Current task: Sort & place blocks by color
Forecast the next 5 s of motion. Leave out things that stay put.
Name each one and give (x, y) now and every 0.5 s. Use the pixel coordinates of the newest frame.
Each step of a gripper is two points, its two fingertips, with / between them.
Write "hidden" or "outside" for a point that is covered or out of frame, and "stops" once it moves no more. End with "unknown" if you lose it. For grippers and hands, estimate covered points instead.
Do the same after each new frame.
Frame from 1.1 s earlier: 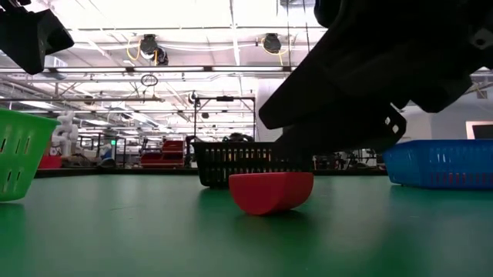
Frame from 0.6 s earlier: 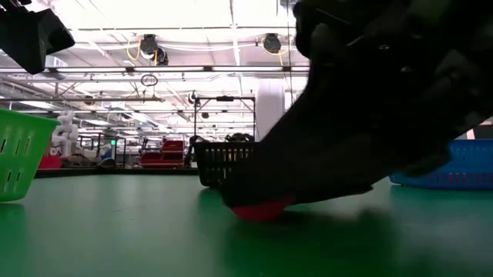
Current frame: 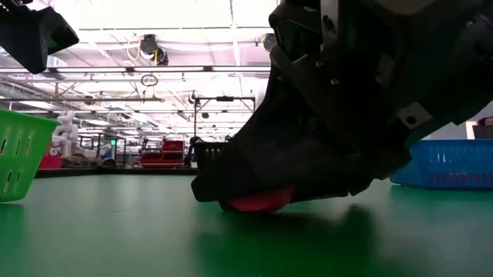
red half-cylinder block: (257, 189) (244, 92) (247, 114) (246, 166) (246, 170) stops
robot's left gripper: (34, 68)/outside (55, 69)/(6, 33) (109, 84)/(91, 60) (141, 95)/(138, 78) (137, 66)/(135, 50) (114, 30)/(111, 14) (98, 16)/outside (90, 32)/(88, 15) (115, 56)/(114, 39) (127, 74)/(126, 55) (125, 103)/(126, 84)
robot's right gripper: (211, 205)/(228, 211) (201, 60)/(214, 77) (224, 109)/(235, 115) (228, 122)/(242, 136) (277, 65)/(283, 74) (318, 72)/(323, 89) (330, 71)/(332, 88) (342, 82)/(343, 99) (347, 92)/(349, 109) stops

